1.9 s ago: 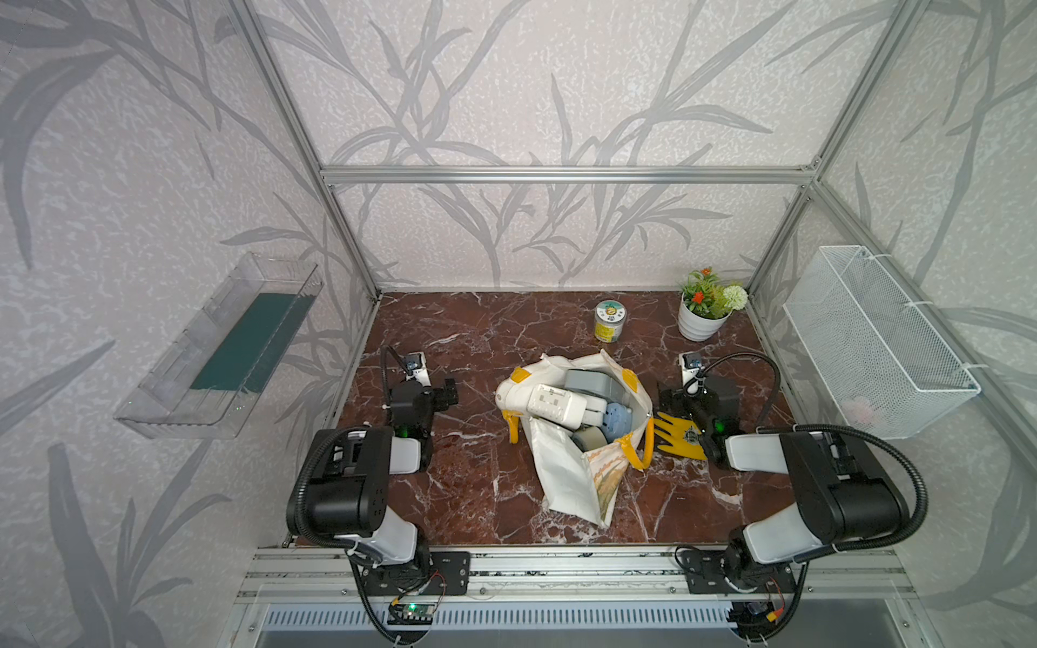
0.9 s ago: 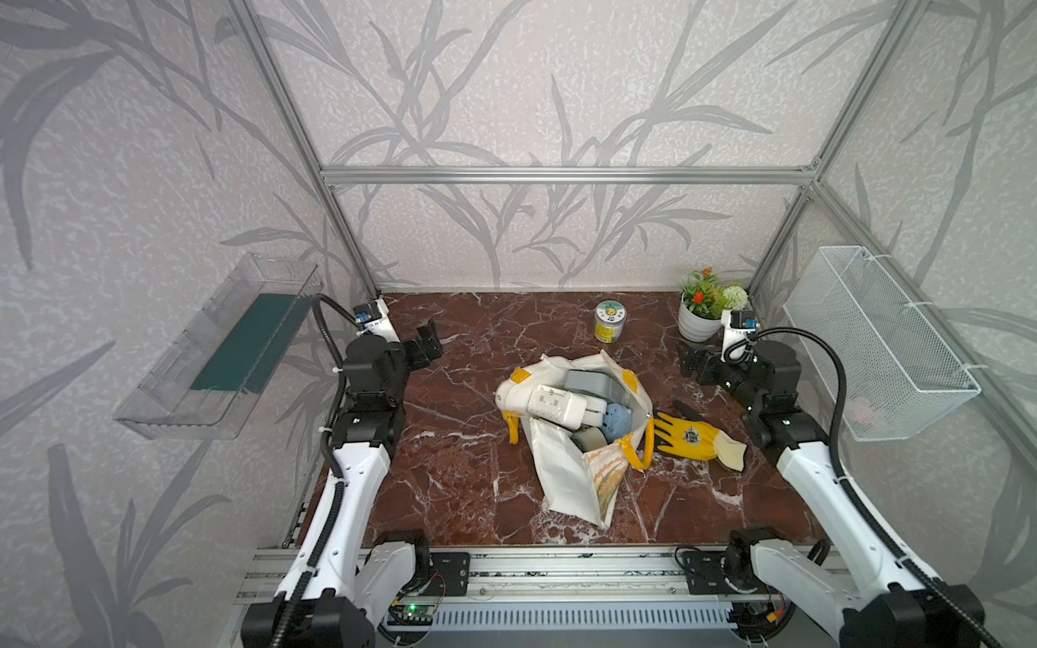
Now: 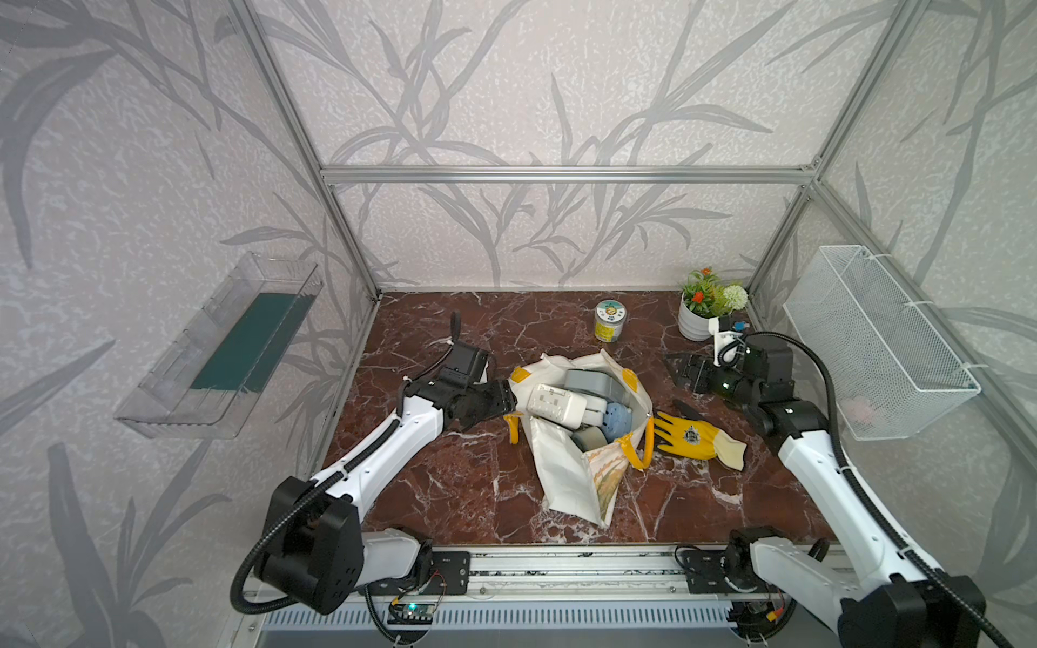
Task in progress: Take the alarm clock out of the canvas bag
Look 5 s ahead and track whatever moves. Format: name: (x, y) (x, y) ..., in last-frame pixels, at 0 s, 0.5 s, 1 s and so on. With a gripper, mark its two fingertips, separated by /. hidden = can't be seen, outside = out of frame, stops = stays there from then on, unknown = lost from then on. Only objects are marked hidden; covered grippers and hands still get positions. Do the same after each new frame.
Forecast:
canvas bag with yellow handles: (575, 431) (564, 416) (553, 400) (534, 382) (529, 380) (529, 379) (530, 380) (529, 382) (525, 383) (520, 385) (508, 388)
white rectangular alarm clock: (556, 407) (544, 399) (533, 390) (524, 382) (526, 378) (525, 375) (525, 374) (525, 372) (552, 363) (598, 349) (617, 358)
round light blue alarm clock: (588, 439) (572, 428) (556, 416) (538, 400) hidden hidden hidden hidden hidden (514, 387) (501, 391)
small white digital clock: (591, 410) (575, 396) (559, 382) (543, 364) (546, 355) (547, 354) hidden hidden hidden (523, 356) (510, 360)
square blue alarm clock: (616, 420) (599, 411) (582, 403) (563, 386) (558, 388) hidden hidden hidden hidden (544, 377) (531, 380)
robot's left gripper: (491, 409)/(517, 400) (514, 390)/(515, 390) (496, 342)/(497, 342) (492, 327)/(493, 327) (505, 315)/(506, 315) (512, 313)/(512, 313) (515, 317)/(515, 317) (510, 316)/(511, 316) (493, 318)/(493, 318) (482, 320)/(483, 321) (475, 323)/(476, 323)
robot's right gripper: (664, 359)/(692, 362) (666, 360)/(694, 363) (640, 351)/(666, 340) (574, 400)/(597, 377) (544, 413)/(568, 392) (526, 395)/(557, 383) (512, 381)/(535, 374) (517, 382)/(528, 378) (533, 376)/(544, 370) (593, 355)/(604, 351) (641, 350)/(650, 353)

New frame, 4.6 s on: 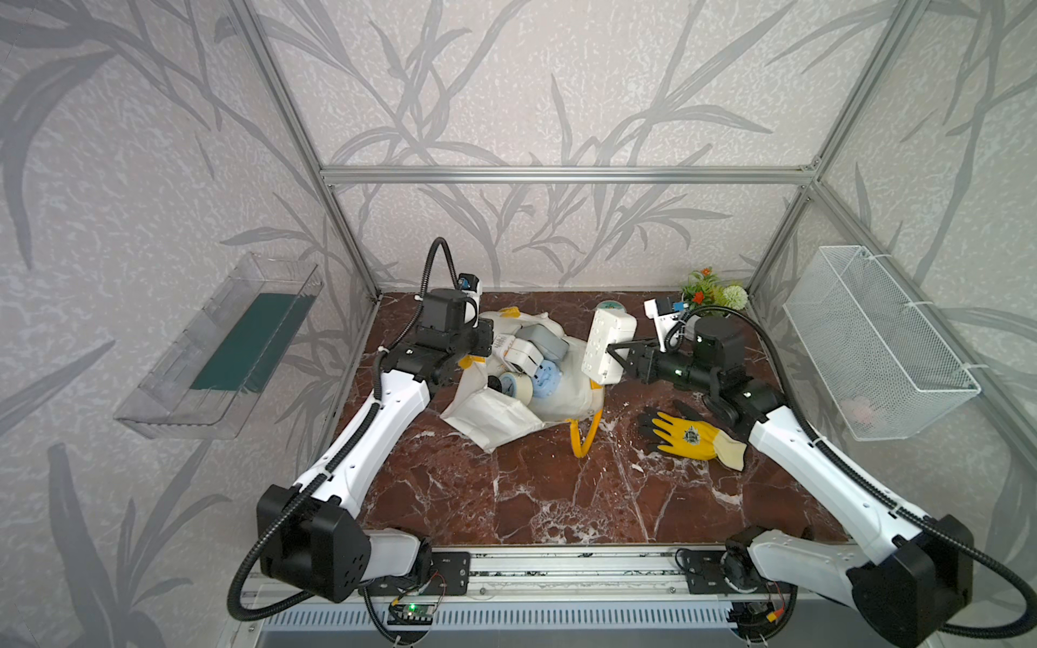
canvas bag with yellow handles: (518, 386) (505, 389) (493, 392) stops
white rectangular alarm clock: (608, 347) (619, 361) (627, 377) (617, 385) (613, 385) (614, 387) (616, 389) hidden (616, 386) stops
round light blue alarm clock: (514, 387) (498, 392) (484, 396) (480, 397) (480, 397) (480, 397) (480, 397) (480, 393) (478, 389) (481, 392) (484, 395)
small white digital clock: (523, 356) (507, 361) (492, 364) stops
square blue alarm clock: (544, 377) (528, 381) (513, 384) stops
robot's left gripper: (481, 321)/(482, 321) (471, 325)/(472, 325) (446, 331)/(447, 331) (444, 331)/(445, 331) (449, 330)/(450, 330) (453, 330)/(454, 330) (455, 328)/(455, 328) (461, 325)/(462, 325) (471, 320)/(472, 320) (476, 327)/(477, 327) (477, 334)/(477, 334)
robot's right gripper: (608, 349)/(618, 346) (643, 352)/(652, 355) (627, 374)/(636, 378) (615, 382)/(625, 385) (611, 378)/(621, 382) (613, 381)/(631, 388) (606, 365)/(626, 369) (542, 413)/(560, 396) (500, 453)/(518, 430) (488, 440)/(514, 419) (479, 417)/(504, 410)

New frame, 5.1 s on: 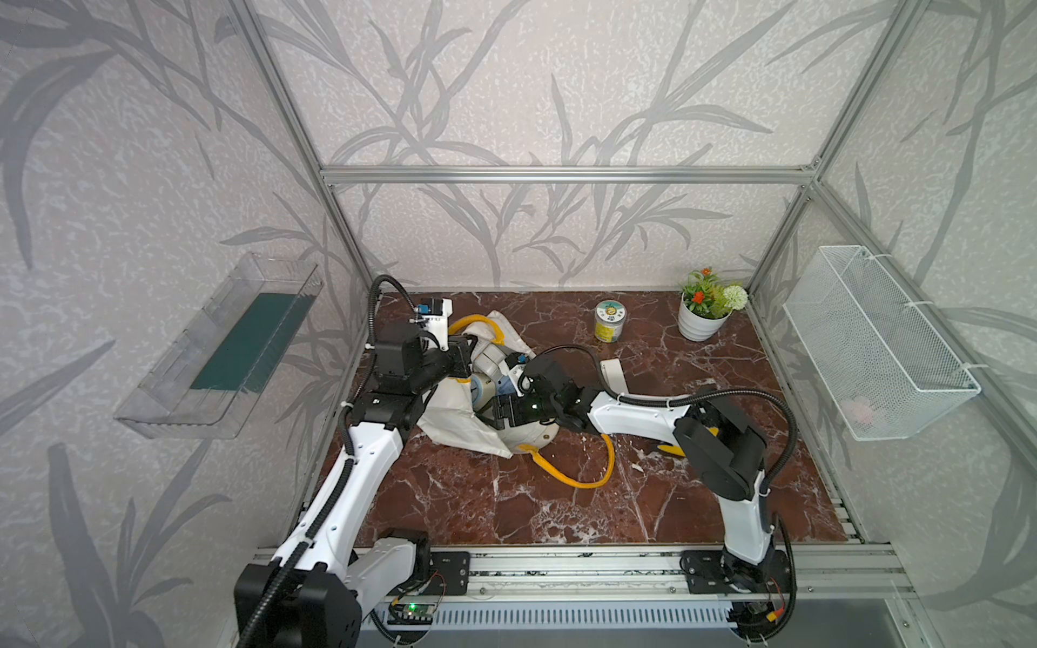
round light blue alarm clock: (484, 395) (485, 395) (490, 395) (496, 391) (504, 385) (512, 383) (509, 386) (502, 393) (501, 387) (507, 392) (537, 381)
small white digital clock: (489, 360) (490, 360) (493, 359) (497, 357) (504, 353) (510, 350) (509, 354) (500, 365) (482, 378) (476, 394) (477, 398)
square blue alarm clock: (507, 387) (507, 386) (509, 382) (514, 378) (518, 376) hidden hidden hidden (494, 402) (488, 410) (488, 411)
robot's left gripper: (476, 336)/(476, 336) (474, 335)/(474, 335) (479, 333)/(479, 333) (488, 334)/(489, 334) (497, 330)/(497, 330) (507, 331)/(507, 331) (501, 336)/(502, 336) (479, 337)/(479, 337) (458, 339)/(459, 340) (450, 341)/(451, 341) (447, 340)/(448, 340)
robot's right gripper: (478, 414)/(503, 411) (482, 420)/(505, 421) (487, 406)/(509, 411) (489, 392)/(512, 395) (490, 389)/(511, 394) (484, 389)/(502, 397) (484, 392)/(496, 397) (492, 402)/(506, 405) (502, 395)/(516, 395) (509, 403)/(523, 399) (530, 399)/(540, 389)

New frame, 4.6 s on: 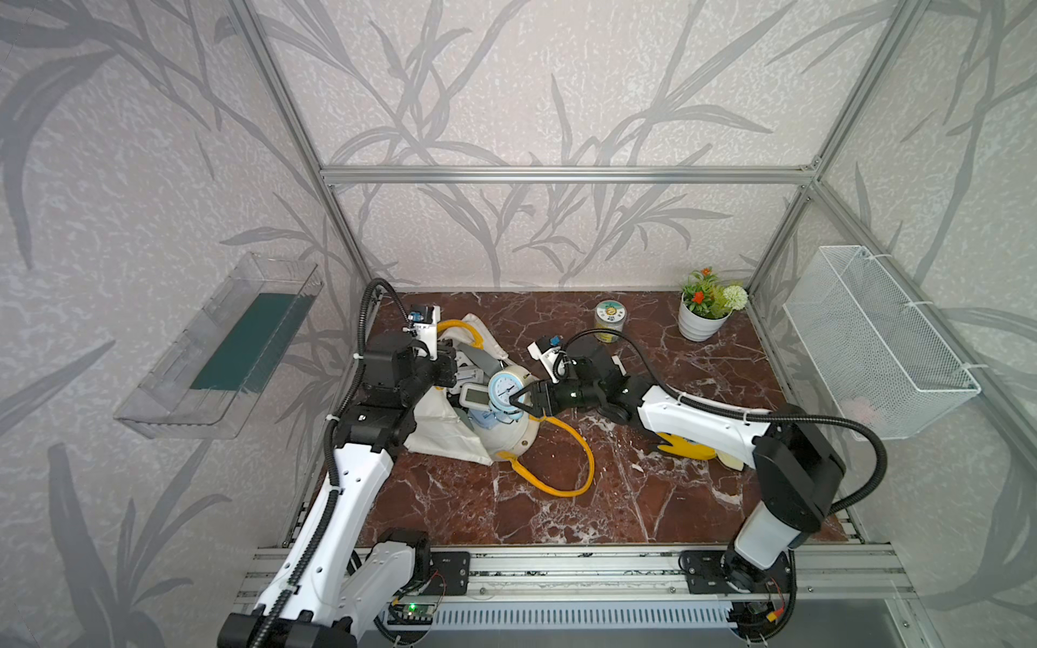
round light blue alarm clock: (509, 394) (545, 377) (578, 369) (581, 383) (574, 394) (571, 395) (576, 394) stops
robot's right gripper: (511, 400)/(525, 395) (539, 397)/(550, 387) (582, 376)/(594, 368) (583, 396)/(598, 391) (574, 402)/(589, 398) (569, 400)/(584, 397) (570, 397)/(594, 392) (581, 382)/(607, 375) (549, 426)/(567, 399) (524, 449)/(535, 412) (490, 451)/(496, 418)

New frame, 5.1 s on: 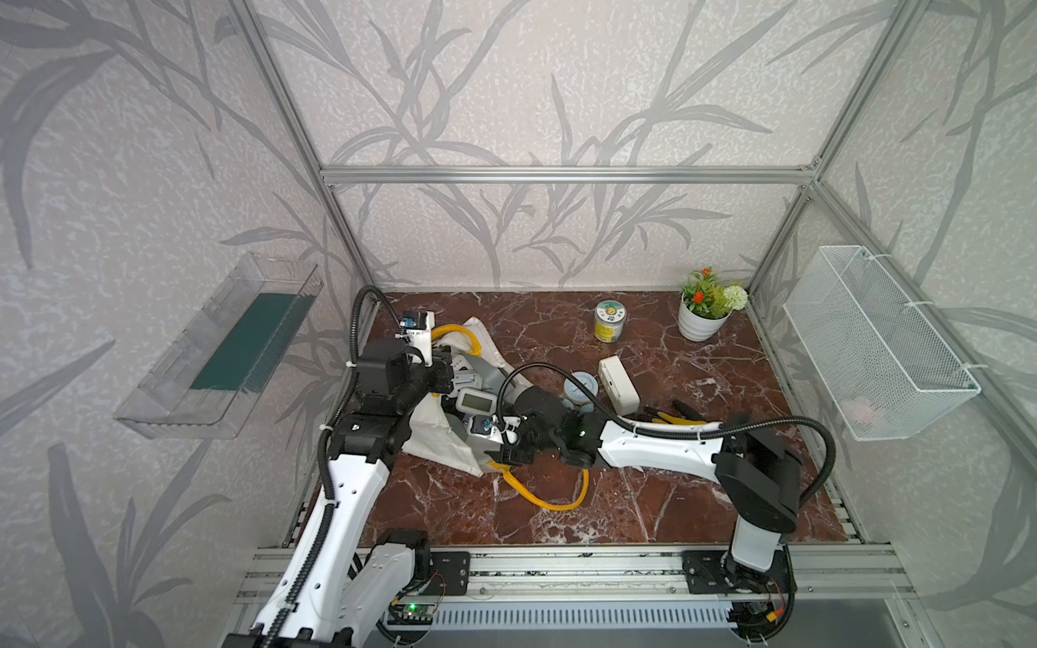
small white digital clock: (476, 402) (475, 405) (475, 405) (475, 405) (474, 407) (473, 408) (482, 413) (507, 412) (548, 395) (579, 409) (598, 426)
robot's right gripper: (486, 451)/(492, 419) (474, 434)/(481, 402) (474, 422)/(480, 390) (473, 426)/(477, 399) (476, 435)/(479, 408) (479, 438)/(482, 415) (489, 441)/(494, 418) (507, 428)/(514, 404) (547, 404)/(557, 384) (585, 424)/(598, 407) (597, 442)/(610, 426)

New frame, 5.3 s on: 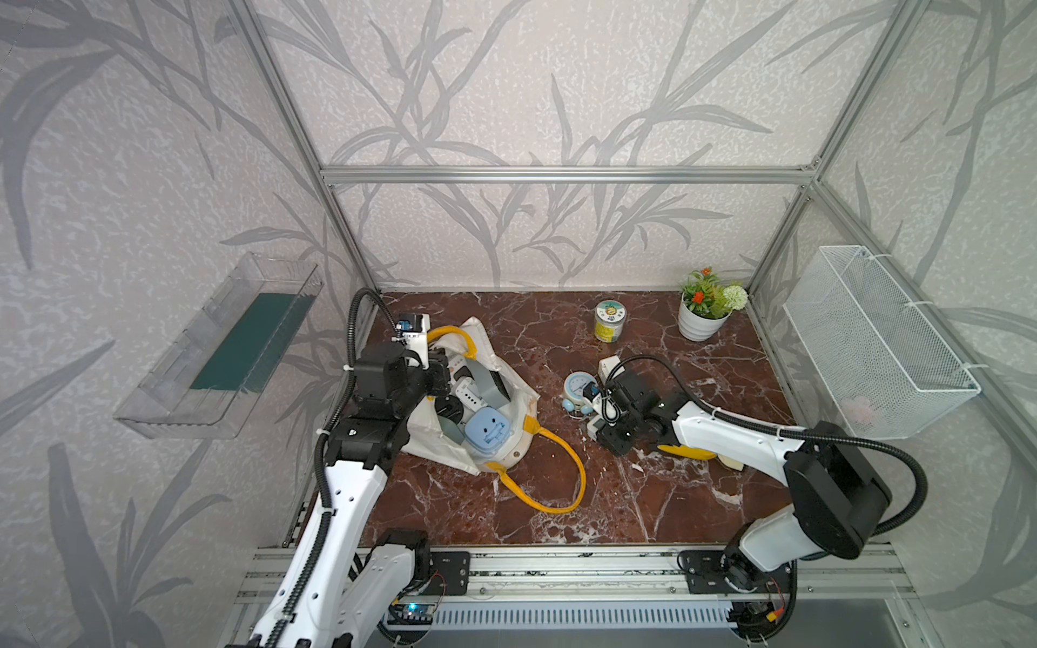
robot's right gripper: (600, 442)/(614, 427) (597, 439)/(617, 420) (589, 425)/(611, 404) (541, 468)/(550, 438) (514, 469)/(514, 439) (498, 470)/(493, 445) (497, 469)/(492, 447) (492, 466)/(488, 449) (489, 463)/(487, 454) stops

